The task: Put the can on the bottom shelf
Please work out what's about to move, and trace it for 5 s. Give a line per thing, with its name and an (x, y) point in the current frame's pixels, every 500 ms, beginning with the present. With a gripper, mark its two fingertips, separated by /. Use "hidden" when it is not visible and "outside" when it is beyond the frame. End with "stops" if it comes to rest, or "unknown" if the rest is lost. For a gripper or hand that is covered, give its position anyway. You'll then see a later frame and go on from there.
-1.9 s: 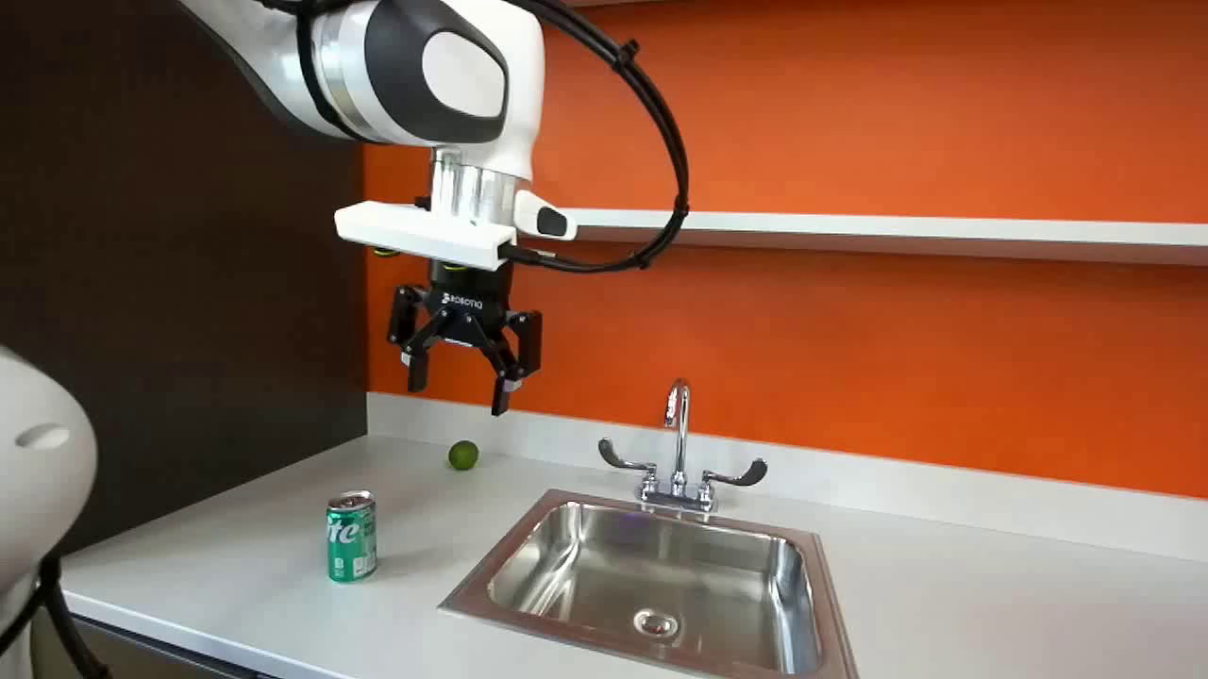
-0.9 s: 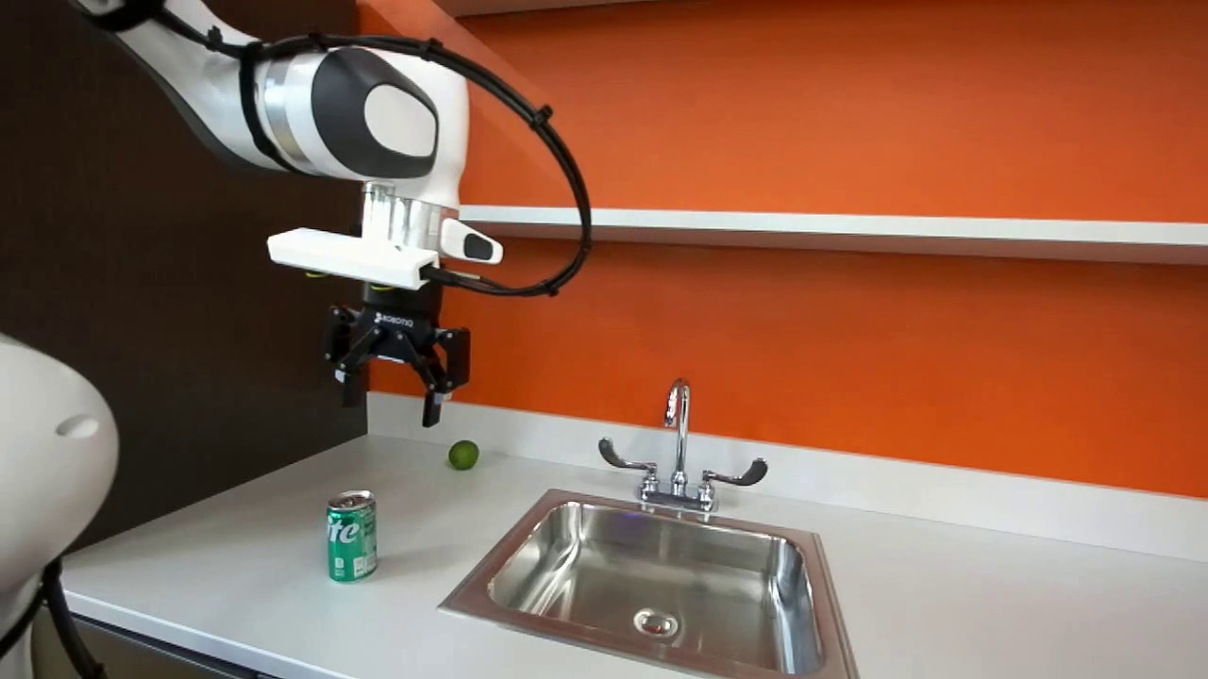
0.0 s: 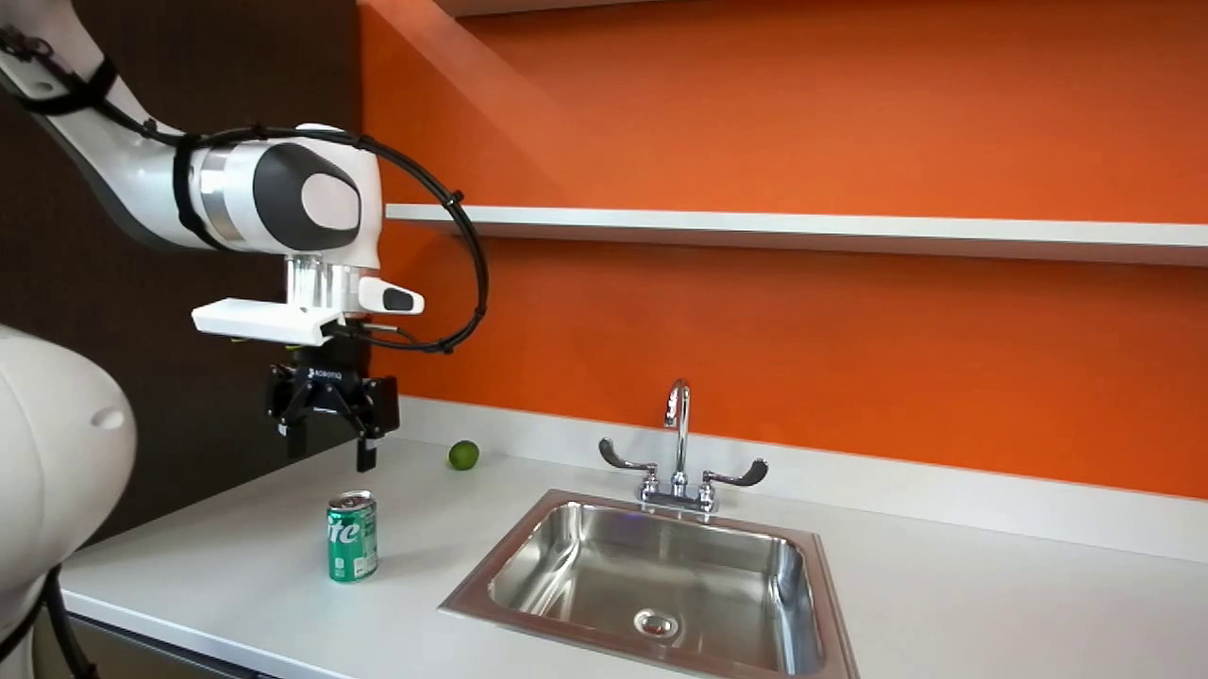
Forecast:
green soda can: (351, 536) (351, 536) (351, 536) (351, 536) (351, 536) (351, 536) (351, 536) (351, 536) (349, 534) (363, 490) (376, 446)
gripper: (368, 467)/(299, 458) (358, 502)/(291, 493) (337, 550)/(267, 541) (320, 571)/(250, 556) (339, 561)/(274, 545) (361, 543)/(302, 525) (377, 531)/(322, 512) (378, 532)/(328, 513) (371, 533)/(334, 518) (377, 526)/(340, 512) (399, 478)/(362, 468)

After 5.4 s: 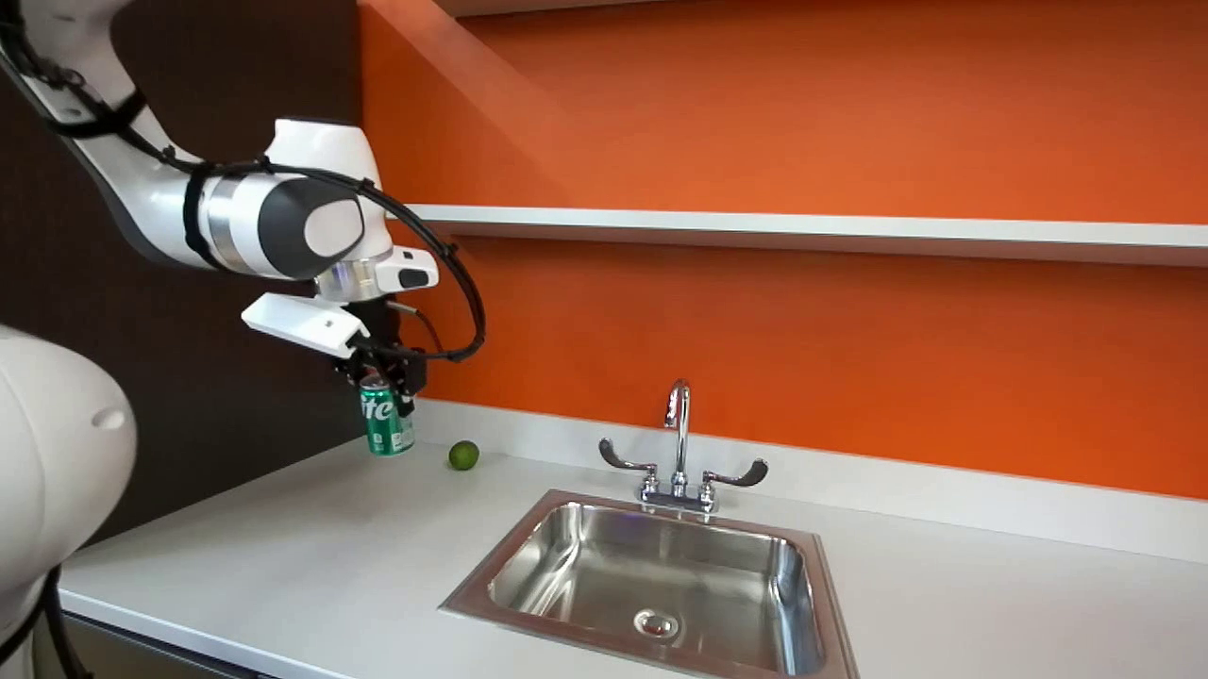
green soda can: (387, 411) (380, 316) (384, 223) (408, 150) (436, 120) (463, 123) (482, 142) (488, 154) (490, 163) (492, 172) (503, 177)
gripper: (406, 412)/(370, 402) (396, 315)/(357, 306) (407, 215)/(368, 205) (429, 138)/(391, 131) (457, 103)/(423, 100) (481, 114)/(451, 113) (502, 134)/(474, 134) (504, 151)/(478, 150) (502, 164)/(476, 163) (508, 168)/(483, 167) (512, 171)/(488, 170)

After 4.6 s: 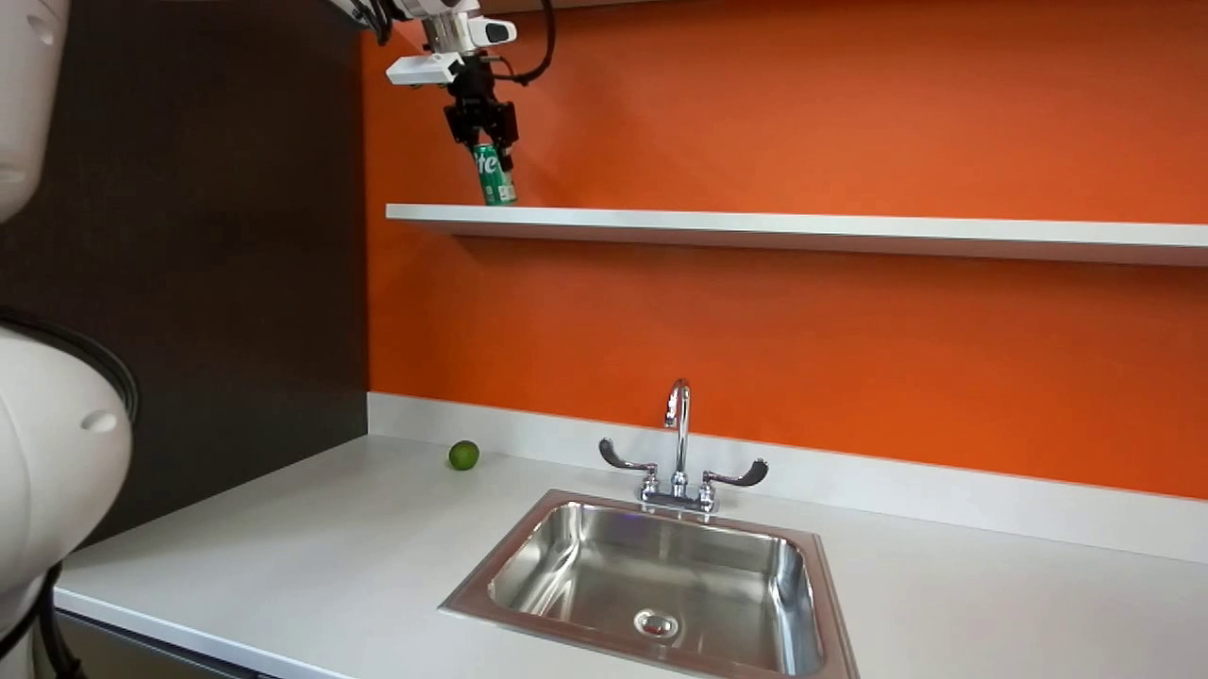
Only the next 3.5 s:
green soda can: (493, 174) (506, 177) (519, 181) stops
gripper: (509, 169)/(484, 168) (513, 171)/(489, 170) (522, 167)/(488, 166) (523, 165)/(489, 163) (518, 156)/(484, 155) (497, 132)/(457, 131) (486, 156)/(434, 156) (472, 250)/(412, 249)

